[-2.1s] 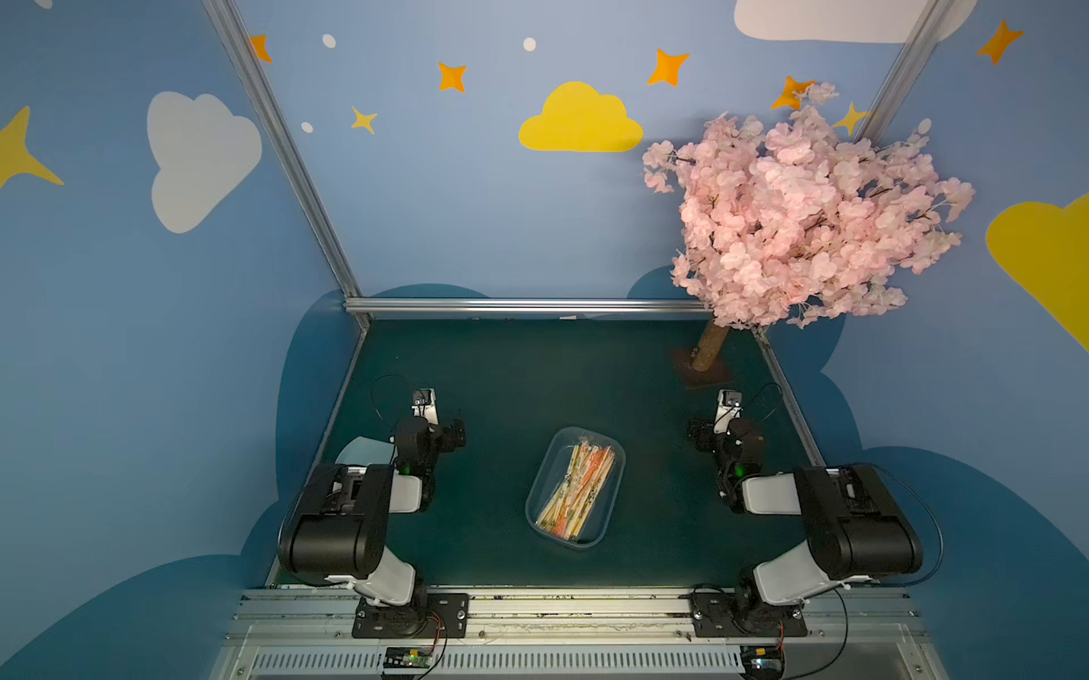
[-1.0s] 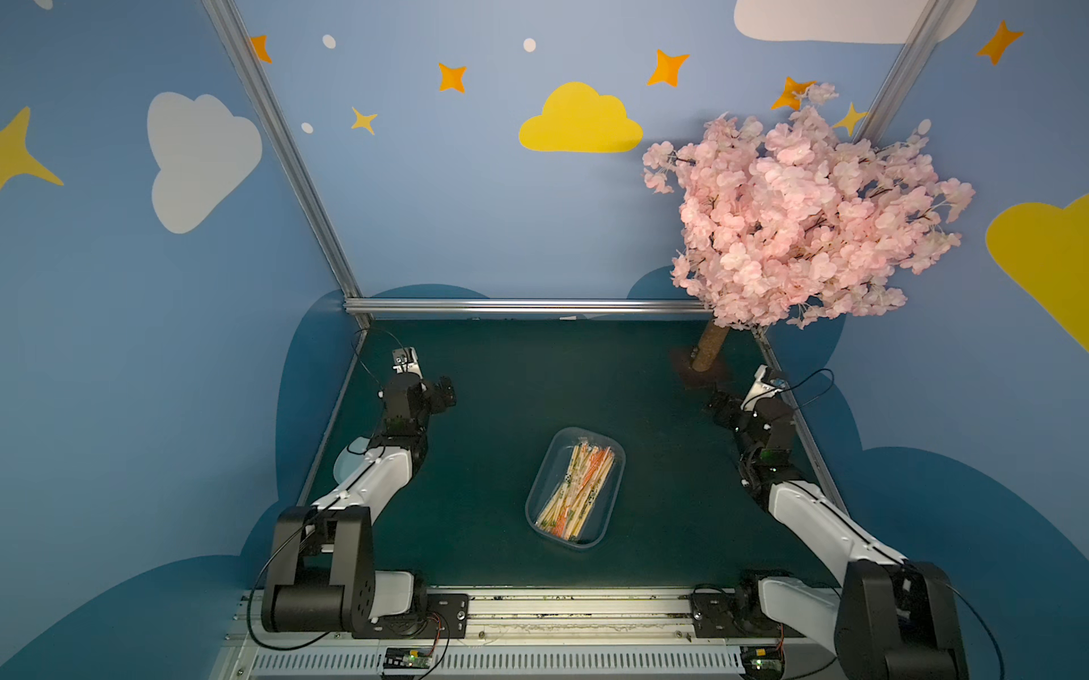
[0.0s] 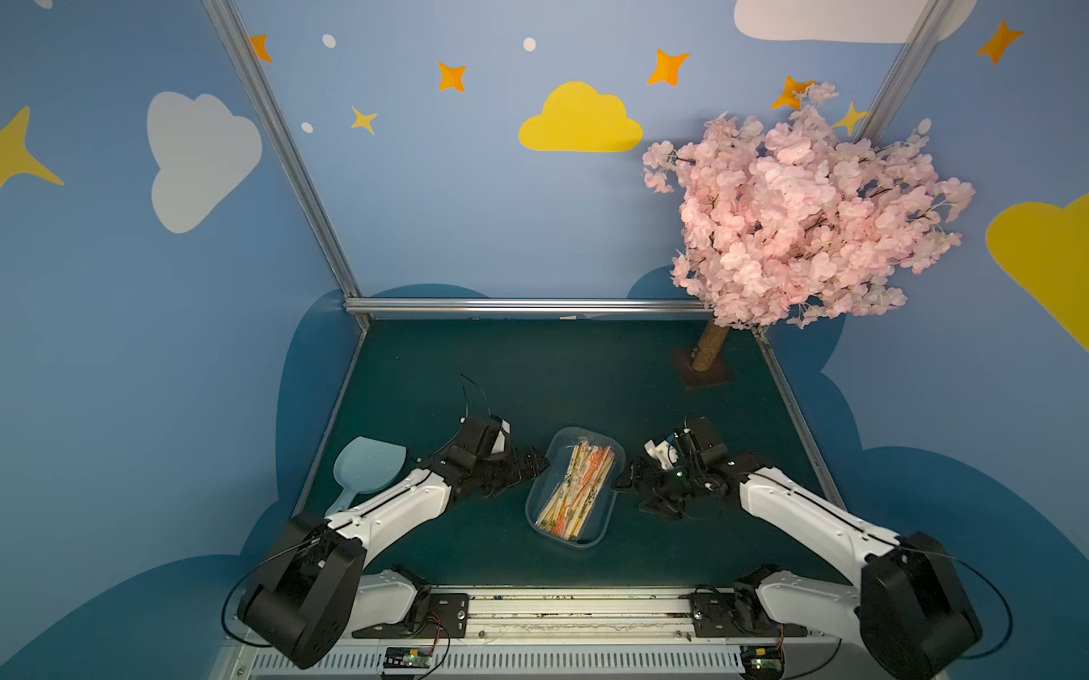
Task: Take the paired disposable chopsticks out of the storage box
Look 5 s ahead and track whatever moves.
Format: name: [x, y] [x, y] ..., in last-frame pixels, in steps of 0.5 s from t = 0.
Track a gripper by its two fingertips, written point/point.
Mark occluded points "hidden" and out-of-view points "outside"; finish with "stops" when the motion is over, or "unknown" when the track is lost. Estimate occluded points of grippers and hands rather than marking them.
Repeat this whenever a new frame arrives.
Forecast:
clear plastic storage box: [575, 486] [555, 471] [558, 444] stops
red-print wrapped chopsticks: [587, 490] [563, 473] [568, 442] [568, 442] [568, 442] [568, 442] [568, 442] [570, 440] [592, 437] [638, 437] [661, 455]
red-print wrapped chopsticks: [570, 484] [550, 473] [551, 447] stops
green-print wrapped chopsticks: [589, 491] [568, 474] [572, 444] stops
red-print wrapped chopsticks: [573, 488] [553, 474] [556, 447] stops
green-print wrapped chopsticks: [565, 483] [544, 471] [548, 445] stops
robot's left gripper: [517, 475]/[548, 461] [526, 465]/[550, 444] [524, 445]/[545, 421] [512, 427]/[536, 407] [501, 421]/[531, 405] [499, 427]/[529, 411] [499, 428]/[529, 412] [498, 431]/[529, 414] [499, 431]/[529, 415] [504, 438]/[536, 423] [507, 443]/[539, 429]
robot's right gripper: [613, 485]/[639, 505] [568, 444]/[587, 468] [575, 410]/[596, 435] [594, 412]/[622, 423] [569, 432]/[579, 431] [562, 439]/[573, 438] [558, 439]/[568, 438] [564, 443]/[564, 443] [568, 422]/[569, 422] [634, 429]/[634, 429] [662, 444]/[662, 444]

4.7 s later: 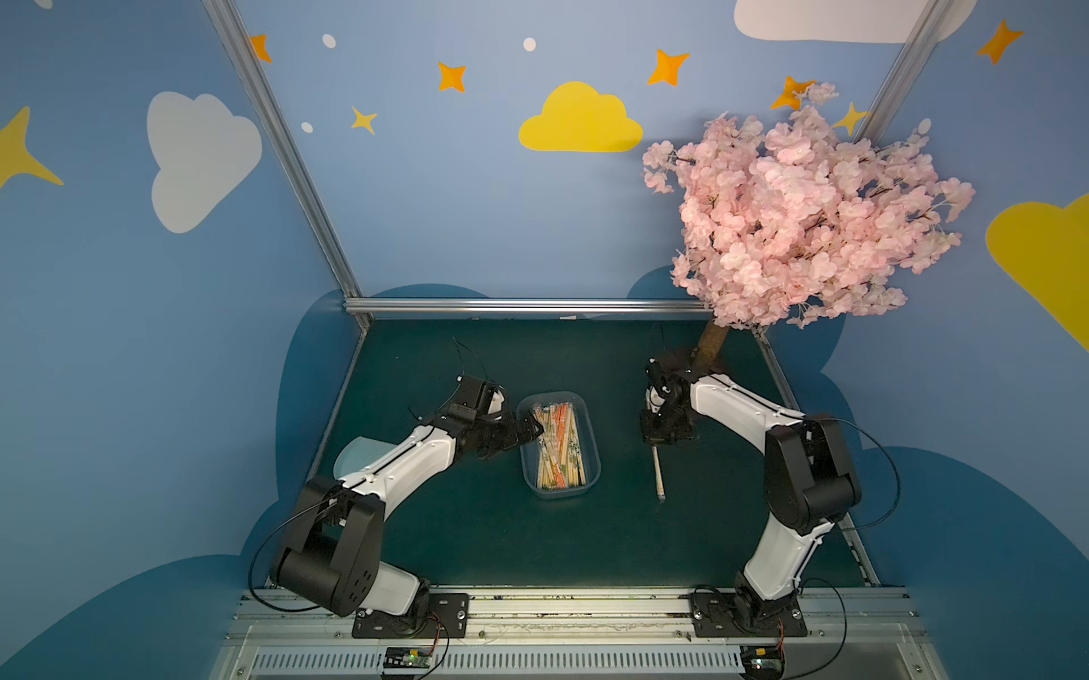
red-print wrapped chopsticks: [551, 447] [551, 447] [551, 447] [549, 447] [545, 446] [543, 445] [543, 445] [543, 445] [543, 445] [541, 437] [585, 413]
robot's left gripper: [509, 441]/[541, 427] [506, 444]/[539, 430] [504, 447]/[537, 433] [505, 446]/[537, 432] [505, 445]/[538, 431] [485, 444]/[517, 426] stops
robot's right gripper: [651, 443]/[651, 444] [662, 448]/[665, 447] [650, 445]/[661, 445] [606, 455]/[617, 454] [589, 461]/[600, 461] [582, 426]/[592, 426] [542, 448]/[552, 446] [538, 456]/[547, 454] [541, 460]/[544, 459] [548, 449]/[548, 449] [585, 425]/[585, 425]

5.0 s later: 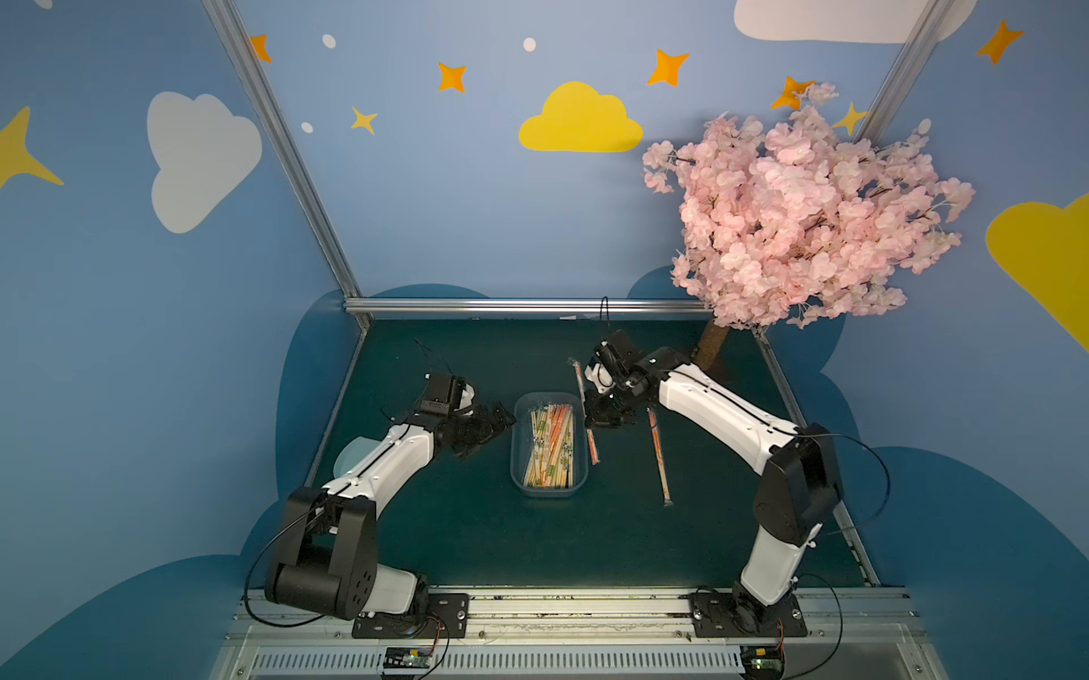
red-print wrapped chopsticks: [585, 413] [642, 450] [647, 456] [651, 460] stops
robot's right gripper: [585, 425]/[586, 425] [641, 462]/[641, 462] [648, 469]/[652, 470] [647, 462]/[655, 462] [589, 420]/[598, 420] [552, 443]/[562, 442] [554, 452]/[564, 452] [551, 455]/[558, 455] [555, 452]/[555, 452] [559, 437]/[559, 437] [555, 443]/[565, 444]

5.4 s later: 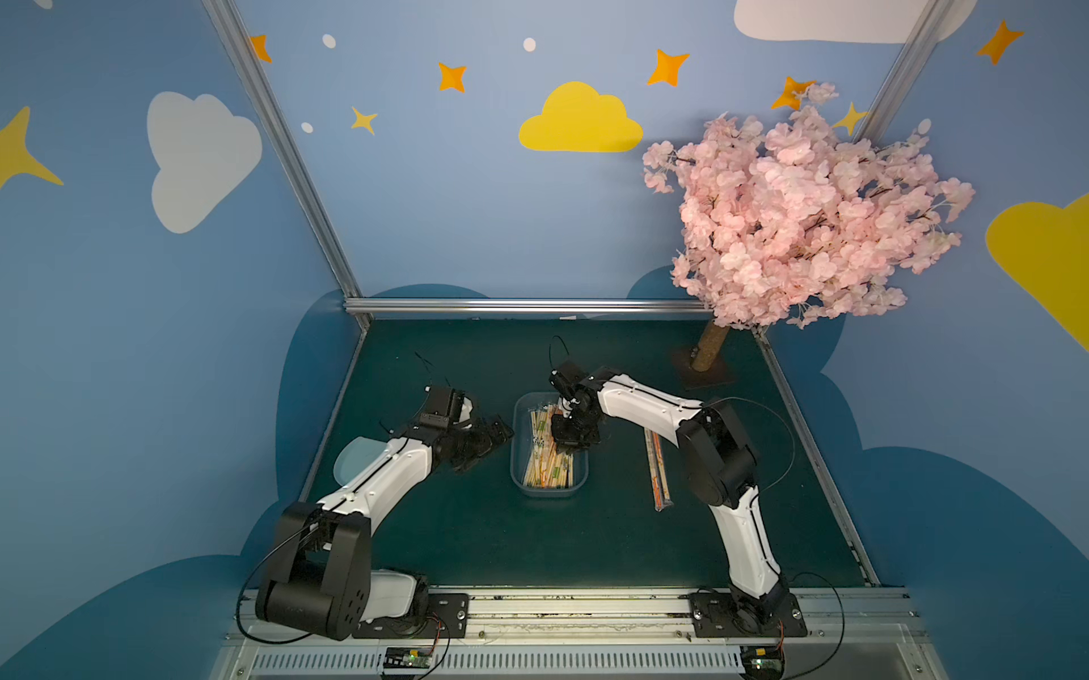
green-print wrapped chopsticks: [567, 447] [567, 447] [584, 440] [622, 454] [638, 467] stops
robot's right gripper: [556, 450]/[564, 451] [563, 453]/[563, 453] [574, 425]/[574, 425] [622, 457]/[622, 457] [634, 468]/[635, 468] [637, 461]/[638, 461] [637, 456]/[645, 456] [587, 413]/[598, 414] [542, 431]/[553, 430] [536, 433]/[547, 432] [535, 436]/[544, 436]

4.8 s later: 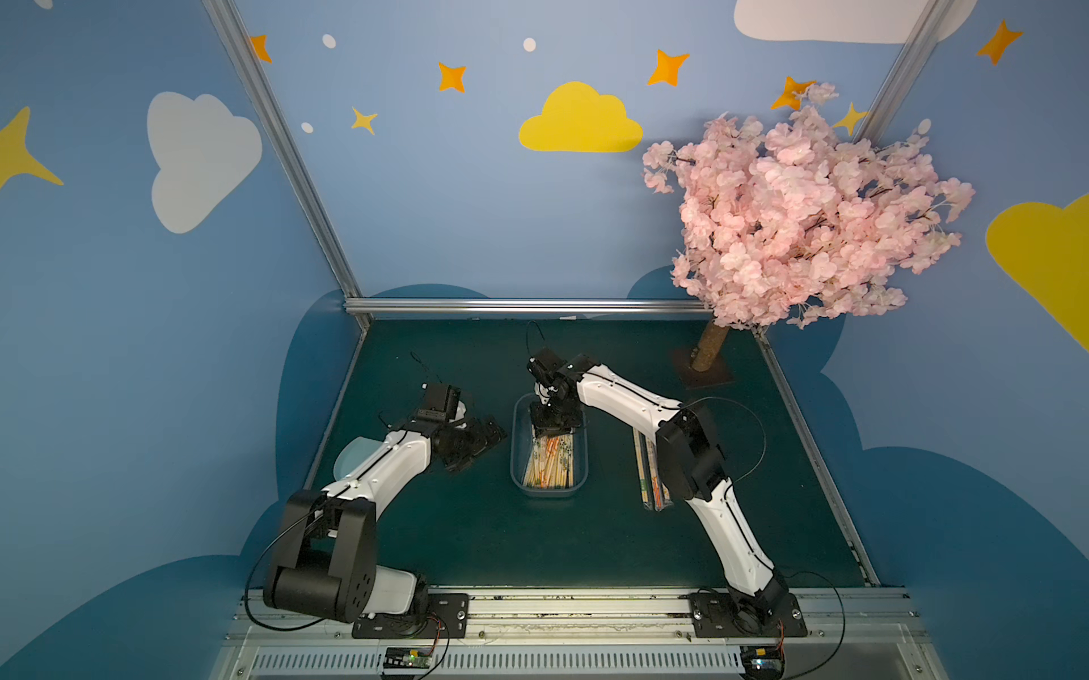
red-print wrapped chopsticks: [544, 445] [544, 445] [544, 445] [544, 445] [544, 445] [544, 445] [544, 445] [544, 438] [577, 430] [617, 446] [620, 464]
robot's right gripper: [534, 436]/[545, 436] [537, 436]/[542, 435] [539, 436]/[539, 436] [537, 424]/[537, 424] [533, 423]/[545, 423] [532, 436]/[542, 435] [535, 441]/[542, 440] [538, 438]/[540, 438] [561, 410]/[563, 410] [621, 449]/[624, 449] [618, 456]/[625, 456]

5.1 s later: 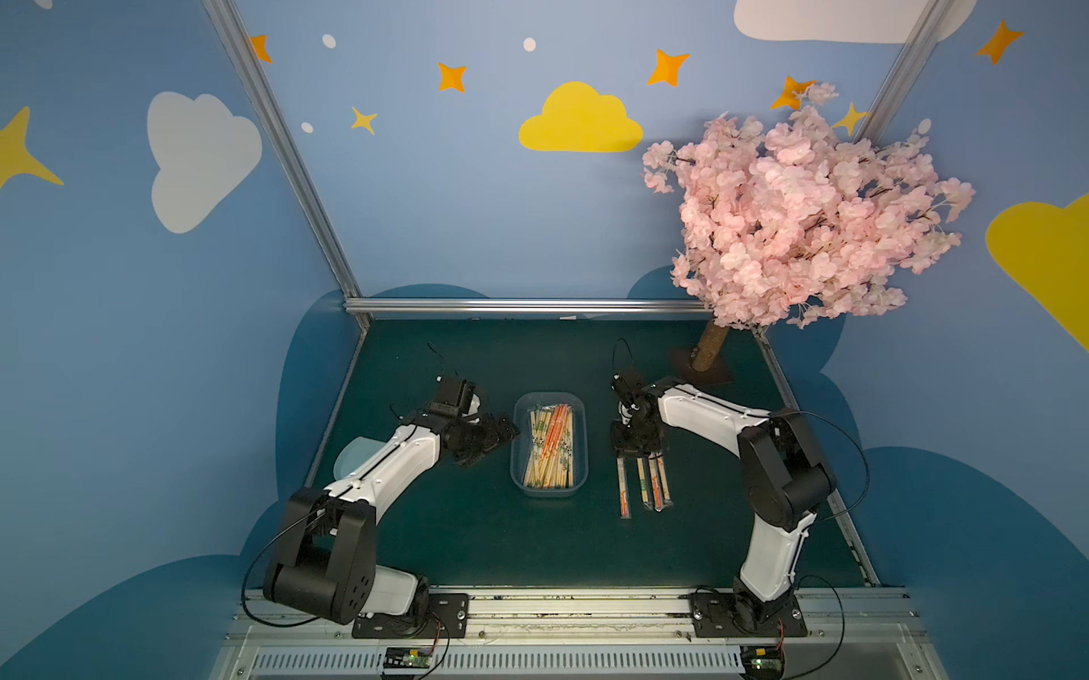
green-print wrapped chopsticks: [538, 444] [538, 444] [538, 444] [538, 444] [538, 444] [538, 444] [538, 444] [534, 443] [538, 434] [595, 435] [626, 456]
robot's right gripper: [617, 455]/[626, 456] [609, 435]/[621, 436] [568, 419]/[582, 419] [560, 445]/[574, 444] [534, 450]/[547, 448] [527, 451]/[540, 449] [524, 453]/[536, 450] [531, 452]/[531, 452] [536, 437]/[536, 437] [591, 428]/[591, 428] [628, 460]/[629, 460]

